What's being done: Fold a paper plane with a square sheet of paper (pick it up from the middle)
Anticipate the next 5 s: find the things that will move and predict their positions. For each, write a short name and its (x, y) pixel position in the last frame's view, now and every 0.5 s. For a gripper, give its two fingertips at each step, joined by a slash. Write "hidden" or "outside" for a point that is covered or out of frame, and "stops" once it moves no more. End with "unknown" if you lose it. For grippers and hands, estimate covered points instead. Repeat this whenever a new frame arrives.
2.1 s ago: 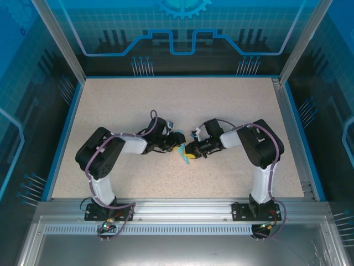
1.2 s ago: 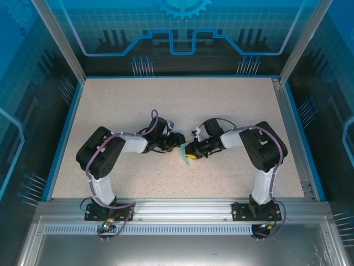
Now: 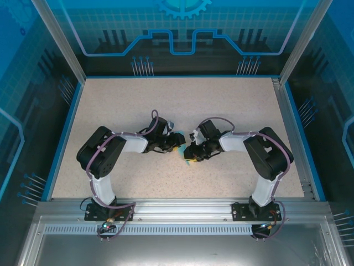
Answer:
robot's right gripper: (184, 158)/(187, 159) (186, 160)/(186, 160) (186, 160)/(188, 161) (188, 161)/(189, 161) (188, 161)/(190, 162) (189, 161)/(190, 162) (190, 163)/(191, 163) (191, 164)/(192, 165) (192, 165)/(193, 165) (189, 160)/(189, 160) (193, 166)/(194, 166)

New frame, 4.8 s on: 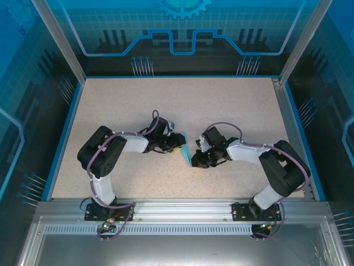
robot's left gripper: (181, 146)/(186, 143) (181, 146)/(186, 143) (181, 146)/(186, 143) (181, 146)/(186, 143) (181, 146)/(186, 143) (181, 146)/(186, 143) (181, 146)/(186, 144) (181, 146)/(186, 144) (181, 147)/(186, 144) (182, 142)/(188, 139) (183, 139)/(189, 137)
robot's right gripper: (192, 166)/(193, 166) (187, 158)/(188, 159) (183, 157)/(184, 157) (188, 162)/(189, 162) (185, 160)/(186, 160) (189, 165)/(191, 165) (191, 166)/(192, 166) (191, 166)/(194, 167) (185, 157)/(187, 158) (188, 160)/(189, 160) (188, 160)/(189, 160)

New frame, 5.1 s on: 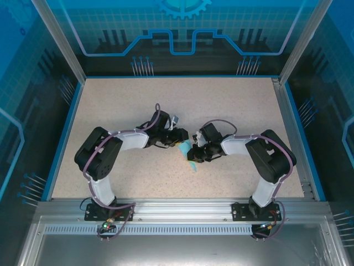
robot's left gripper: (184, 141)/(189, 138) (183, 145)/(188, 142) (176, 138)/(181, 135) (171, 132)/(176, 129) (184, 135)/(187, 133) (183, 145)/(186, 144) (187, 149)/(190, 148) stops
robot's right gripper: (188, 160)/(189, 160) (188, 160)/(189, 160) (188, 160)/(189, 160) (188, 160)/(189, 160) (188, 160)/(188, 160) (188, 160)/(188, 160) (188, 160)/(188, 160) (188, 158)/(189, 158) (187, 160)/(188, 161) (190, 163)/(192, 163) (190, 167)/(192, 167)

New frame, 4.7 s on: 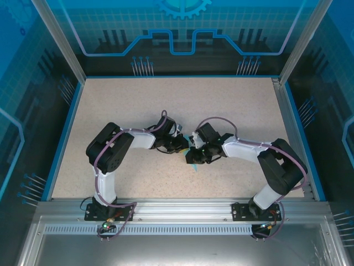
robot's left gripper: (187, 149)/(188, 148) (187, 149)/(188, 148) (187, 149)/(188, 148) (187, 149)/(188, 148) (187, 149)/(189, 148) (186, 148)/(190, 147) (184, 144)/(189, 142) (182, 147)/(187, 145) (172, 137)/(177, 134) (167, 132)/(172, 129) (176, 141)/(183, 138)
robot's right gripper: (187, 162)/(188, 162) (192, 167)/(193, 168) (193, 168)/(195, 168) (198, 172)/(200, 172) (190, 160)/(191, 161) stops

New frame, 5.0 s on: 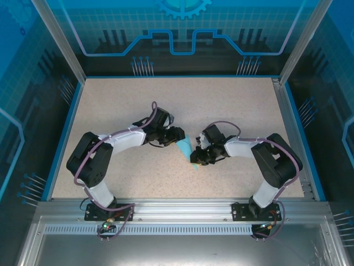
light blue folded paper plane: (185, 147) (185, 147) (185, 147) (185, 148) (185, 148) (185, 148) (185, 148) (185, 149) (187, 146) (191, 141) (190, 137)
robot's left gripper: (176, 141)/(184, 138) (176, 142)/(185, 138) (177, 145)/(190, 142) (172, 151)/(181, 149) (170, 152)/(177, 150) (171, 152)/(178, 150) (171, 152)/(178, 150) (171, 153)/(177, 151) (170, 152)/(176, 150) (160, 145)/(167, 142) (158, 147)/(165, 144)
robot's right gripper: (191, 162)/(193, 163) (199, 156)/(202, 157) (204, 154)/(208, 156) (197, 153)/(202, 154) (190, 152)/(197, 154) (187, 153)/(193, 154) (185, 152)/(192, 153) (186, 155)/(190, 155) (186, 155)/(188, 155) (192, 145)/(192, 145) (192, 141)/(193, 141)

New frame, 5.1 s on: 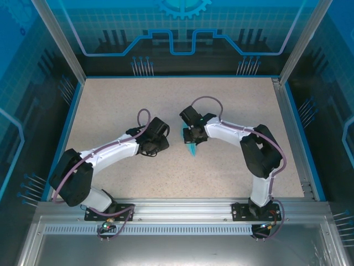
robot's left gripper: (157, 147)/(164, 144) (154, 147)/(161, 144) (154, 146)/(160, 143) (152, 147)/(159, 143) (152, 147)/(159, 143) (151, 148)/(158, 144) (149, 144)/(156, 140) (114, 136)/(133, 126) (97, 134)/(116, 125) (105, 129)/(124, 124) (110, 128)/(129, 126)
robot's right gripper: (191, 139)/(192, 139) (189, 141)/(192, 141) (187, 140)/(192, 140) (188, 139)/(192, 139) (188, 139)/(192, 138) (184, 135)/(194, 133) (202, 118)/(217, 118) (243, 127)/(261, 130) (231, 126)/(247, 124) (227, 130)/(245, 126) (227, 126)/(245, 123)

